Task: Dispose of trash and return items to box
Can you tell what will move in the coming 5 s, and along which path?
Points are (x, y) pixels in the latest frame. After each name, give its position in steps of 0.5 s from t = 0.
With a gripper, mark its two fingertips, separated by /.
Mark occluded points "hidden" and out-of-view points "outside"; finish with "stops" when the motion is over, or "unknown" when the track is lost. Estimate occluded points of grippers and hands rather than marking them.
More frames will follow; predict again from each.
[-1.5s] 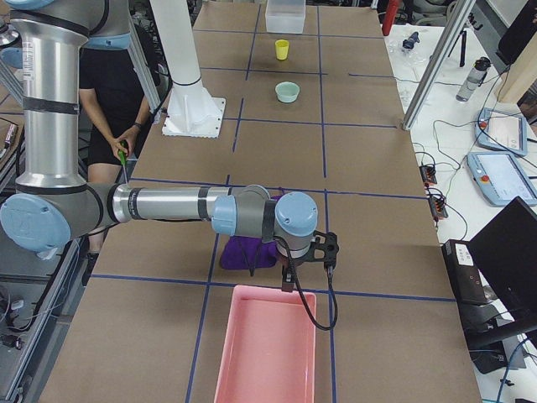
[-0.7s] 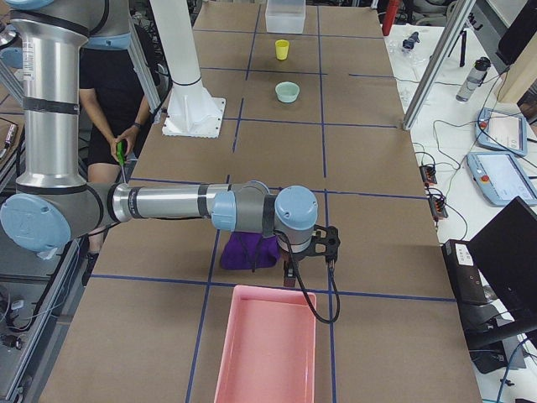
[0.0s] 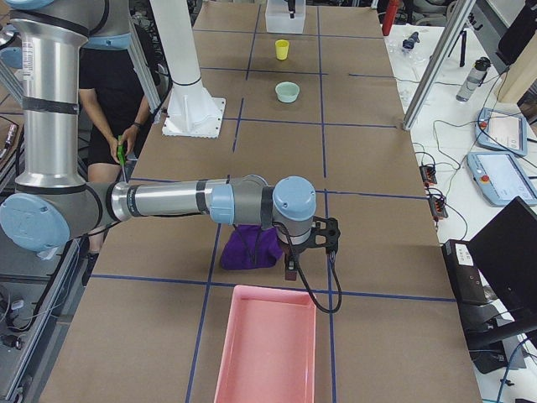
yellow cup: (282, 50) (282, 50) (282, 50) (282, 50) (282, 50) (282, 49) (281, 47) (282, 44) (285, 37) (293, 27) (306, 12)
robot's left gripper: (293, 17)/(292, 22) (287, 30)/(287, 35) (285, 38)/(284, 43) (284, 42)/(283, 46) (284, 45)/(284, 48) (283, 47)/(283, 50) (283, 50)/(283, 50) (282, 43)/(282, 44) (285, 37)/(285, 38) (291, 30)/(291, 30) (306, 12)/(306, 12)
robot's right gripper: (294, 243)/(292, 274) (294, 242)/(292, 272) (294, 240)/(293, 270) (294, 240)/(293, 270) (294, 239)/(293, 270) (294, 239)/(293, 270) (294, 240)/(293, 270) (295, 233)/(295, 262) (300, 216)/(300, 242) (290, 211)/(294, 234) (277, 206)/(285, 226)

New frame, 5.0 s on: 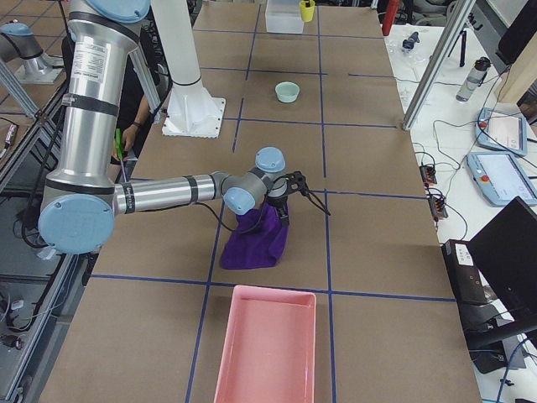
purple cloth: (256, 236) (256, 236) (256, 236) (256, 236) (257, 236) (260, 234) (266, 232) (279, 225) (290, 222) (295, 223) (295, 229)
yellow cup: (307, 11) hidden hidden hidden hidden hidden hidden hidden (292, 9) (289, 15) (288, 18)
robot's left gripper: (307, 11)/(307, 11) outside outside outside outside outside outside outside (292, 10)/(292, 10) (289, 15)/(289, 15) (291, 13)/(289, 16)
robot's right gripper: (276, 206)/(284, 226) (265, 213)/(273, 232) (258, 217)/(266, 236) (258, 218)/(266, 237) (260, 223)/(266, 237) (266, 230)/(266, 231) (276, 222)/(276, 223) (287, 212)/(287, 213) (294, 207)/(295, 208) (298, 208)/(299, 209) (299, 208)/(299, 209)

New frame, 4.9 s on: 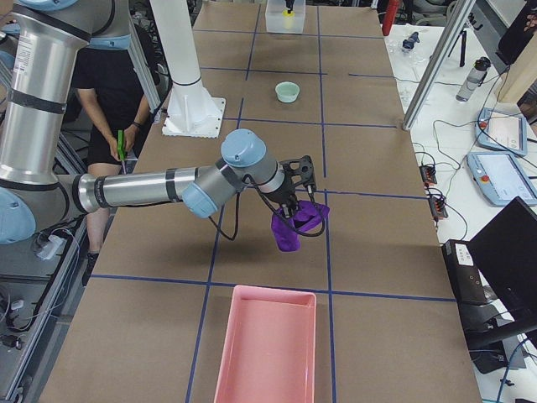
purple cloth: (296, 223) (289, 249) (282, 275) (276, 301) (273, 328) (271, 352) stops
robot's left gripper: (290, 15)/(289, 17) (295, 2)/(290, 8) outside (304, 3)/(303, 9) (300, 21)/(300, 26) (293, 40)/(294, 43) (285, 57)/(288, 60) (284, 72)/(287, 79) (281, 82)/(284, 90) (281, 87)/(283, 92) (282, 88)/(282, 88)
robot's right gripper: (299, 208)/(299, 209) (298, 211)/(298, 213) (292, 246)/(293, 248) (277, 291)/(278, 293) (274, 326)/(275, 328) (278, 327)/(284, 347) (275, 307)/(282, 341) (282, 276)/(285, 309) (286, 263)/(289, 294) (288, 255)/(290, 285) (288, 253)/(290, 283)

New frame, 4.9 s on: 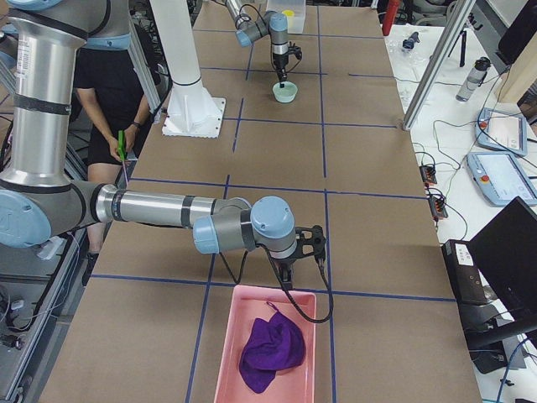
mint green bowl: (284, 92) (294, 72) (304, 52) (313, 33) (312, 12) (307, 0) (296, 0) (295, 4) (294, 9) stops
robot's left gripper: (282, 89)/(282, 90) (291, 73)/(292, 73) (309, 46)/(309, 47) (312, 28)/(312, 29) (316, 0)/(316, 1) outside outside outside outside outside outside
robot's right gripper: (288, 253)/(290, 283) (286, 254)/(287, 284) (284, 253)/(285, 283) (287, 244)/(287, 273) (287, 239)/(288, 268) (288, 238)/(289, 267) (290, 236)/(291, 265) (291, 236)/(292, 264) (291, 235)/(292, 263) (294, 233)/(296, 261) (295, 232)/(296, 260)

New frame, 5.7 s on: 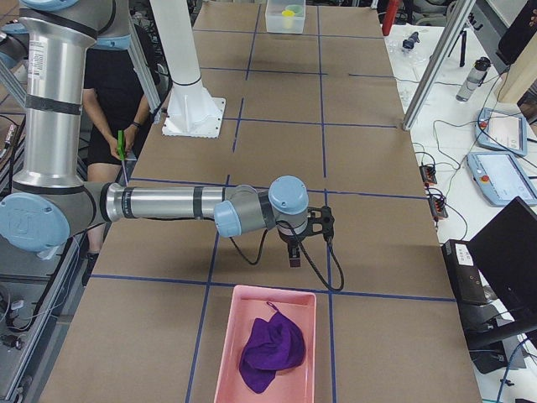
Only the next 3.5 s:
robot's right gripper: (294, 233)/(296, 261) (294, 233)/(296, 261) (294, 233)/(296, 261) (294, 233)/(296, 262) (293, 237)/(295, 265) (292, 250)/(291, 279) (292, 254)/(290, 284) (292, 255)/(290, 285)

